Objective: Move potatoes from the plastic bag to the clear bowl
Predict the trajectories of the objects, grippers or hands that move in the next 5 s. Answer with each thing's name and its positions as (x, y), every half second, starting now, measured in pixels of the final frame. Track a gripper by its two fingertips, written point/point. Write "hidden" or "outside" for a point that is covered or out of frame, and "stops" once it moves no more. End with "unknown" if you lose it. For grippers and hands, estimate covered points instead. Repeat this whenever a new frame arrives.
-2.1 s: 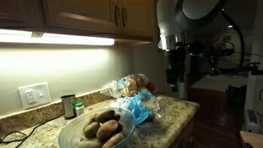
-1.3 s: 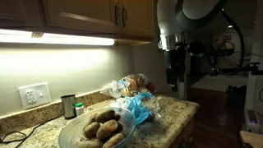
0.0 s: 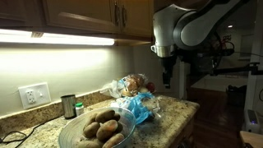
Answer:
gripper: (170, 77)/(168, 87) (166, 83)/(167, 93) (161, 90)/(165, 99) (161, 91)/(165, 100) (155, 95)/(158, 104) (147, 99)/(150, 108) (141, 105)/(145, 114) (142, 96)/(145, 104) (147, 96)/(150, 103) (149, 97)/(152, 105) (148, 102)/(152, 110)

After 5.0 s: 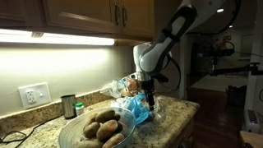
gripper: (148, 102)/(152, 110) (149, 105)/(153, 113) (148, 107)/(153, 115) (148, 108)/(153, 116) (146, 108)/(151, 116) (144, 108)/(149, 116) (146, 106)/(150, 114) (149, 106)/(154, 113) (151, 106)/(156, 113) (149, 108)/(154, 115) (149, 109)/(154, 115)

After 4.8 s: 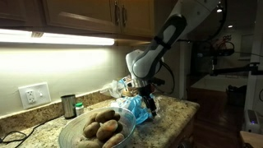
gripper: (149, 108)/(154, 115) (148, 110)/(153, 117) (147, 110)/(152, 117) (146, 110)/(152, 117) (146, 110)/(151, 117) (145, 110)/(151, 117) (145, 110)/(150, 117) (144, 110)/(150, 117) (145, 111)/(150, 117) stops

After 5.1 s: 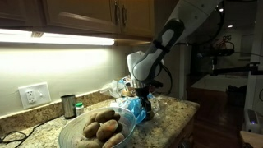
gripper: (146, 112)/(149, 116) (147, 111)/(150, 115) (148, 108)/(151, 112) (144, 100)/(147, 105) (144, 98)/(148, 105) (147, 99)/(152, 107) (148, 103)/(154, 110) (148, 108)/(155, 115) stops

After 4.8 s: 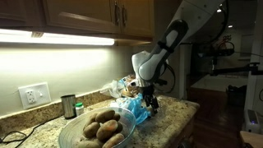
brown potato: (151, 112) (151, 112) (151, 112) (150, 112) (150, 111) (149, 111) (146, 105) (142, 101) (137, 97) (133, 94) (126, 94)
gripper: (148, 106)/(155, 113) (147, 106)/(154, 113) (147, 107)/(154, 113) (147, 108)/(154, 114) (147, 110)/(151, 114) (147, 109)/(151, 114) (144, 104)/(148, 108) (143, 97)/(145, 102) (140, 92)/(142, 96) (134, 90)/(136, 95) (127, 90)/(129, 96)

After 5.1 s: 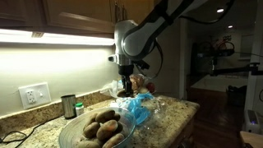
brown potato: (124, 94) (116, 99) (111, 104) (107, 109) (102, 114) (100, 117) (98, 120) stops
gripper: (125, 91)/(127, 96) (117, 95)/(120, 101) (108, 100)/(113, 107) (105, 107)/(110, 114) (103, 110)/(109, 117) (100, 104)/(109, 115) (107, 99)/(115, 109) (114, 95)/(121, 104) (122, 91)/(127, 100) (134, 91)/(138, 99) (142, 92)/(146, 100)

